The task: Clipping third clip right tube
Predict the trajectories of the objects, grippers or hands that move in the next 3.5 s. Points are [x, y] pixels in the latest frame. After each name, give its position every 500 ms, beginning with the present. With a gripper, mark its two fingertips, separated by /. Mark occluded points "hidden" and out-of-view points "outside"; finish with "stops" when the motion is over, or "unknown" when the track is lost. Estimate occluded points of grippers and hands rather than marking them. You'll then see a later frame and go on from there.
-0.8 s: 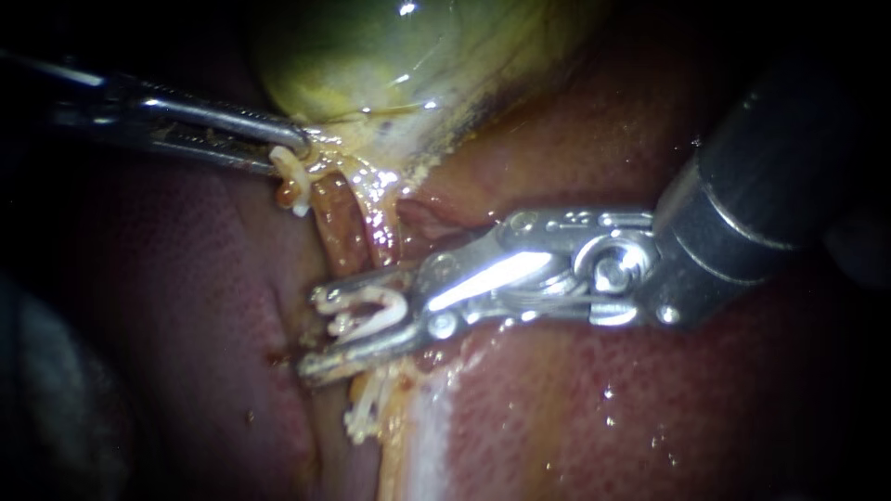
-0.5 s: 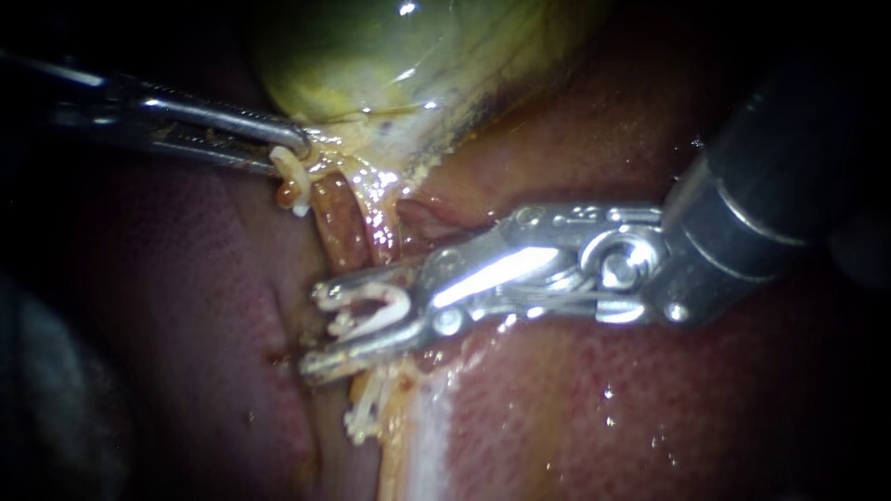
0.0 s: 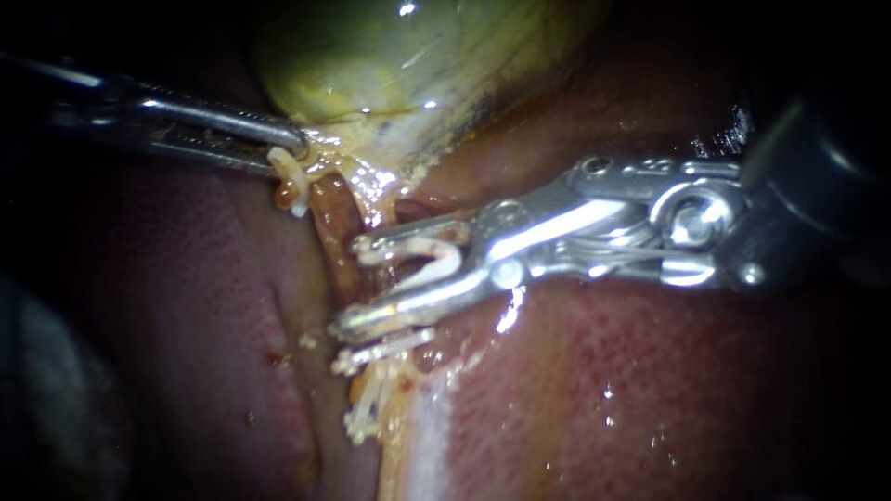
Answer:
white surgical clip: [418, 263] [451, 249] [458, 241] [419, 236] [376, 225] [352, 211] [342, 192] [341, 192]
orange tissue tube: [391, 296] [391, 296] [391, 296] [391, 295] [387, 289] [382, 275] [377, 256] [376, 257]
right gripper: [354, 246]/[334, 331] [390, 231]/[380, 306] [405, 219]/[397, 289] [374, 214]/[356, 276] [329, 210]/[310, 257] [296, 196]/[287, 240] [289, 180]/[277, 217] [285, 189]/[283, 209]

